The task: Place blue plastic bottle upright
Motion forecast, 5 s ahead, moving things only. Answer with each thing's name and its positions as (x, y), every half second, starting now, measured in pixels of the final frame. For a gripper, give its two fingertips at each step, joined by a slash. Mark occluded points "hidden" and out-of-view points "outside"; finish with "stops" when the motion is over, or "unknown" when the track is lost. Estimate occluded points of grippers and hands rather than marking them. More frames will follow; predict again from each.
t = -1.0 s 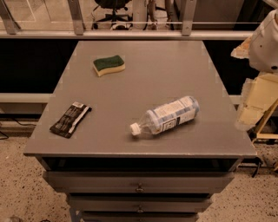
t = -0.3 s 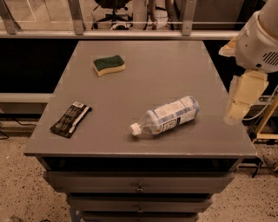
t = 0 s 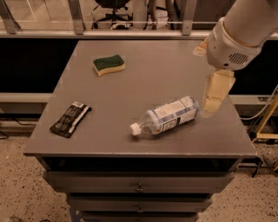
clear plastic bottle with blue label: (168, 116) (168, 116) (168, 116) (168, 116) (168, 116) (168, 116) (169, 117) (171, 111) (177, 94) (179, 77) (175, 67)
robot gripper: (205, 115)/(195, 52) (180, 116)/(163, 59) (179, 120)/(159, 62) (171, 138)/(145, 82) (164, 155)/(131, 101) (157, 147)/(136, 113) (152, 142)/(139, 120) (153, 135)/(142, 116) (159, 118)/(146, 95) (163, 96)/(150, 71) (162, 80)/(151, 53)

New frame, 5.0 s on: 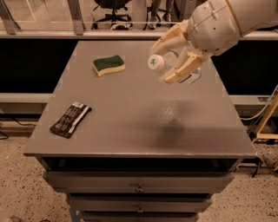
clear plastic bottle with blue label: (175, 67) (171, 67) (169, 69) (168, 74) (166, 76) (164, 81) (166, 89) (167, 90) (168, 91) (172, 93) (171, 92)
robot gripper: (162, 80)/(151, 53) (158, 74)/(151, 47) (156, 72)/(152, 46) (155, 72)/(156, 48) (154, 68)/(158, 48) (154, 69)/(159, 52) (157, 74)/(162, 60) (158, 75)/(164, 61) (159, 76)/(165, 62) (170, 92)/(177, 52) (189, 101)/(187, 48)

